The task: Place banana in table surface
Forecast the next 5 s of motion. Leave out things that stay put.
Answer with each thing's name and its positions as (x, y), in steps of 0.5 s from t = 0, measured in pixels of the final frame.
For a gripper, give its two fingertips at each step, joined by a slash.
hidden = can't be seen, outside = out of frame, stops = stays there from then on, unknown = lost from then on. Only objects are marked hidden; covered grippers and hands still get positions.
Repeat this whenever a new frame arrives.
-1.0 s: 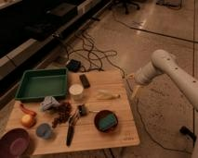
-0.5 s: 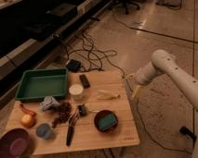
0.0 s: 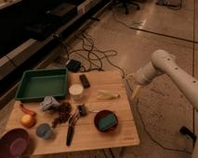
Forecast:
pale yellow peeled banana: (108, 95) (108, 95) (108, 95) (108, 95) (108, 95) (108, 95) (108, 95) (108, 95) (109, 93) (112, 84) (115, 71)
robot's right gripper: (130, 97)/(125, 80) (130, 97)/(125, 80) (130, 97)/(125, 80) (128, 95)/(123, 78) (118, 92)/(112, 77) (115, 95)/(109, 79) (113, 96)/(106, 81) (110, 100)/(102, 86) (107, 97)/(104, 91) (109, 85)/(109, 84) (112, 72)/(112, 71)

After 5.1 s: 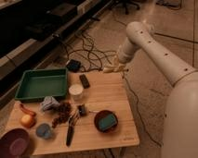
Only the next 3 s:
pale yellow peeled banana: (115, 69) (115, 64) (114, 69) (112, 82) (110, 91) stops
robot's right gripper: (113, 70)/(112, 69) (113, 65)/(112, 64) (112, 71)/(111, 70) (109, 83)/(109, 82) (107, 91)/(107, 90) stops

